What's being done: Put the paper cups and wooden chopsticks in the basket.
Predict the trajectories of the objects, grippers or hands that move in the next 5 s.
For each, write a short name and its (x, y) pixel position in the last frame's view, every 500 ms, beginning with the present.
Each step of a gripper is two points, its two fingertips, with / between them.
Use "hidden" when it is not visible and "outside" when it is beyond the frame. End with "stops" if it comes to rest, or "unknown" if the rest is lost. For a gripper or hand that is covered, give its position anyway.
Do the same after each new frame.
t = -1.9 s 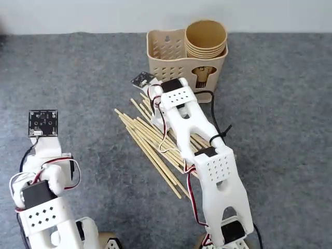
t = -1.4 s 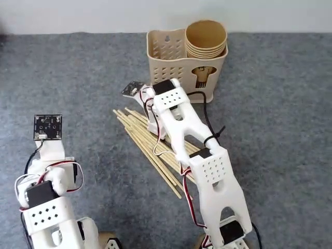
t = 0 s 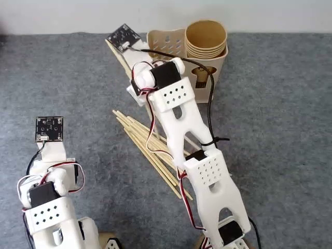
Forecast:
wooden chopstick: (139, 91) (131, 94) (123, 96) (118, 100) (118, 105) stops
wooden chopstick: (146, 101) (143, 103) (139, 106) (136, 109) stops
wooden chopstick: (155, 112) (152, 135) (149, 158) (147, 176) stops
wooden chopstick: (162, 119) (163, 142) (164, 165) (165, 183) stops
wooden chopstick: (171, 126) (175, 148) (179, 171) (183, 189) stops
wooden chopstick: (136, 85) (134, 65) (132, 46) (135, 23) (159, 9) (173, 17) (171, 31) (164, 48) (161, 55) stops
left gripper: (62, 167)/(67, 167) (62, 167)/(67, 167) (63, 168)/(67, 168) (63, 168)/(67, 168) (63, 168)/(67, 168) (63, 169)/(68, 169) (62, 169)/(67, 168) (60, 168)/(65, 167) (55, 167)/(59, 167) (50, 167)/(55, 166) (50, 167)/(55, 166)
right gripper: (146, 99)/(151, 96) (140, 77)/(146, 74) (134, 55)/(140, 53) (133, 29)/(140, 26) outside (173, 19)/(178, 18) (172, 31)/(180, 30) (171, 51)/(182, 48) (161, 92)/(174, 87) (149, 134)/(164, 125) (146, 145)/(162, 136)

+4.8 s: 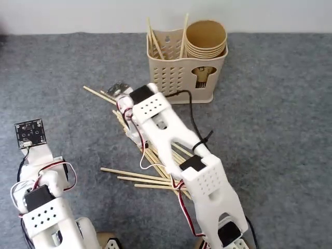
wooden chopstick: (147, 176) (147, 178) (147, 180) (146, 182) stops
wooden chopstick: (165, 183) (165, 187) (164, 190) (163, 193) stops
wooden chopstick: (183, 189) (181, 194) (180, 198) (179, 202) stops
wooden chopstick: (147, 137) (147, 134) (147, 130) (146, 122) (140, 95) (135, 74) (132, 52) (145, 32) (167, 20) (179, 48) (178, 51)
wooden chopstick: (148, 146) (148, 141) (149, 135) (148, 126) (143, 101) (141, 92) (134, 116) (120, 125) (117, 127) stops
wooden chopstick: (151, 138) (152, 136) (153, 134) (153, 129) (153, 117) (151, 112) (147, 115) (152, 115) stops
wooden chopstick: (165, 142) (164, 142) (163, 141) (164, 140) (167, 136) (168, 141) (167, 154) stops
wooden chopstick: (157, 148) (157, 145) (157, 142) (157, 137) (159, 127) (160, 126) (155, 137) (151, 145) stops
right gripper: (145, 147)/(163, 137) (147, 143)/(161, 135) (150, 138)/(159, 132) (152, 131)/(157, 127) (153, 114)/(158, 111) (148, 97)/(154, 94) (138, 68)/(144, 66) (146, 38)/(152, 35) (164, 17)/(171, 15) (168, 44)/(181, 41) (156, 102)/(170, 97)

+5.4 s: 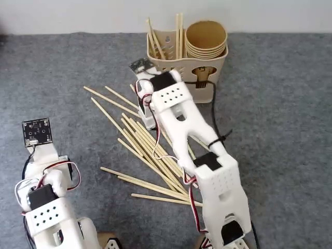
wooden chopstick: (178, 51) (178, 51) (178, 51) (178, 51) (178, 51) hidden hidden hidden (169, 53) stops
wooden chopstick: (152, 116) (152, 116) (154, 115) (150, 87) (146, 45) (158, 10) (168, 23) (163, 51) stops
right gripper: (154, 128)/(167, 120) (155, 130)/(168, 123) (160, 127)/(166, 124) (157, 101)/(163, 98) (146, 53)/(152, 50) (157, 11)/(164, 9) (166, 9)/(176, 7) (169, 19)/(183, 16) (177, 47)/(190, 45) (195, 104)/(208, 101) (179, 144)/(192, 138)

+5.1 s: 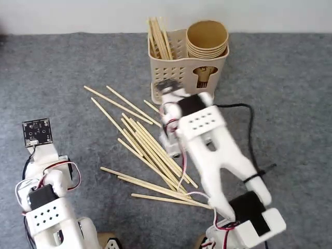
wooden chopstick: (164, 52) (164, 52) (164, 52) (164, 52) (164, 52) (164, 52) (164, 52) (164, 52) (164, 53) (166, 58) (167, 60)
wooden chopstick: (159, 150) (159, 150) (156, 145) (157, 139) (154, 110) (150, 73) (157, 31) (175, 19) (173, 34) (175, 43) (174, 48)
wooden chopstick: (167, 155) (167, 155) (164, 151) (160, 144) (155, 109) (151, 66) (159, 26) (173, 12) (173, 31) (177, 43) (182, 61)
wooden chopstick: (151, 145) (151, 145) (157, 149) (162, 151) (161, 160) (153, 168) (123, 169) (110, 163) stops
right gripper: (176, 152)/(189, 145) (156, 159)/(171, 150) (159, 155)/(167, 150) (159, 149)/(165, 146) (156, 120)/(162, 117) (154, 81)/(160, 77) (158, 31)/(165, 28) (170, 12)/(177, 9) (171, 32)/(177, 29) (173, 42)/(181, 39) (176, 54)/(190, 51)

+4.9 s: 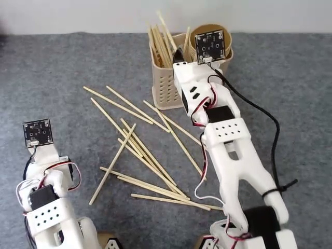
right gripper: (177, 50)/(191, 48) (171, 67)/(186, 64) (170, 78)/(186, 74) (178, 84)/(193, 82) (185, 96)/(199, 97) (175, 96)/(192, 92) (178, 84)/(193, 81) (176, 82)/(188, 80) (178, 90)/(187, 88) (179, 90)/(184, 89) (179, 87)/(184, 85)

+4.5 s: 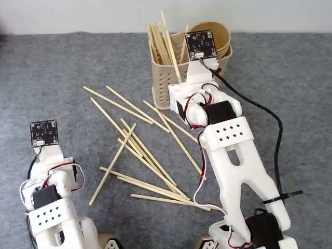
wooden chopstick: (172, 51) (171, 46) (170, 41) (167, 57) (158, 124) (157, 156) (160, 162) (160, 163) (154, 163) (158, 153) (164, 140)
wooden chopstick: (113, 164) (113, 164) (113, 164) (113, 164) (113, 164) (113, 165) (113, 165) (113, 165) (111, 166) (107, 165) (103, 163)
left gripper: (60, 167)/(64, 167) (60, 167)/(64, 167) (60, 167)/(64, 167) (60, 167)/(64, 167) (60, 167)/(64, 167) (56, 168)/(61, 167) (52, 165)/(56, 164) (52, 165)/(56, 165) (52, 165)/(57, 165) (49, 161)/(54, 161) (45, 156)/(50, 156)
right gripper: (179, 90)/(184, 89) (179, 87)/(184, 85) (179, 83)/(185, 81) (182, 105)/(187, 102) (181, 160)/(186, 156) (179, 187)/(186, 182) (171, 180)/(182, 172) (159, 173)/(171, 164) (153, 169)/(159, 164) (158, 160)/(163, 156) (167, 148)/(172, 145)

